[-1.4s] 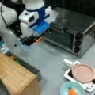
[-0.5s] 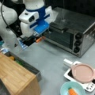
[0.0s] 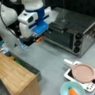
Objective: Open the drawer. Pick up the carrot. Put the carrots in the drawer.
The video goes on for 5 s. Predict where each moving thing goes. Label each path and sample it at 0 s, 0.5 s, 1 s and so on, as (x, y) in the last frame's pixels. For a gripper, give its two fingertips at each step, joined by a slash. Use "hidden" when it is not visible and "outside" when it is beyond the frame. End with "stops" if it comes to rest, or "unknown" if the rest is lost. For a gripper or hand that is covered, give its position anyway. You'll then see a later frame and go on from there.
gripper: (35, 39)/(45, 32) (30, 44)/(40, 36) (24, 53)/(34, 45) (23, 61)/(33, 53) (21, 57)/(30, 49) (20, 58)/(30, 50) (20, 59)/(30, 51) (21, 59)/(31, 52) (19, 62)/(29, 53) (22, 64)/(31, 56) (23, 64)/(32, 56)

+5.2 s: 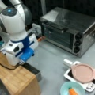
gray drawer: (19, 71) (19, 71) (19, 71) (21, 69) (23, 67) (26, 65) (27, 64) stops
gripper: (23, 64)/(32, 56) (24, 66)/(33, 57) (26, 64)/(35, 56) (29, 63)/(37, 55) (31, 60)/(40, 53) (35, 58)/(43, 51) (36, 56)/(45, 50) (34, 56)/(43, 49) (32, 53)/(41, 46) (36, 53)/(45, 46) (46, 58)/(55, 50)

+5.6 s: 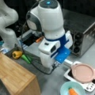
gripper: (55, 66)/(65, 57) (58, 74)/(67, 63) (59, 77)/(68, 66) (61, 81)/(70, 70) (62, 84)/(71, 73) (64, 89)/(73, 77) (67, 93)/(76, 83) outside/(77, 86) outside/(77, 86) outside/(77, 87) outside/(77, 88)

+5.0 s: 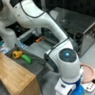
gripper: outside/(77, 88) outside/(77, 88) outside/(77, 88) outside/(74, 93) outside/(74, 93) outside/(74, 91) (70, 93)/(74, 90) (69, 92)/(73, 86) (70, 85)/(74, 80) (68, 82)/(72, 76) (62, 75)/(66, 70)

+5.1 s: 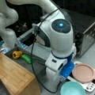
orange carrot: hidden hidden hidden (50, 62) (48, 62) (47, 62) (42, 57) (38, 55) (36, 55) (35, 56) (33, 57)
gripper: (61, 73)/(65, 68) (54, 67)/(58, 62) (48, 64)/(52, 60) (46, 66)/(50, 61) (44, 66)/(48, 62) (43, 66)/(46, 61) (39, 61)/(42, 56) (35, 58)/(38, 54) (33, 59)/(35, 55) (35, 61)/(35, 57) (35, 62)/(33, 58)

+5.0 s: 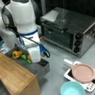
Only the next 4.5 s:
orange carrot: (33, 57) (34, 58) (35, 59) (36, 60) (36, 60) (38, 64) (39, 67) stops
gripper: (35, 62)/(33, 58) (38, 61)/(35, 58) (40, 63)/(35, 60) (40, 63)/(35, 60) (40, 63)/(35, 60) (40, 63)/(35, 61) (43, 65)/(33, 60) (42, 65)/(33, 59) (40, 62)/(34, 54) (37, 57)/(38, 49)

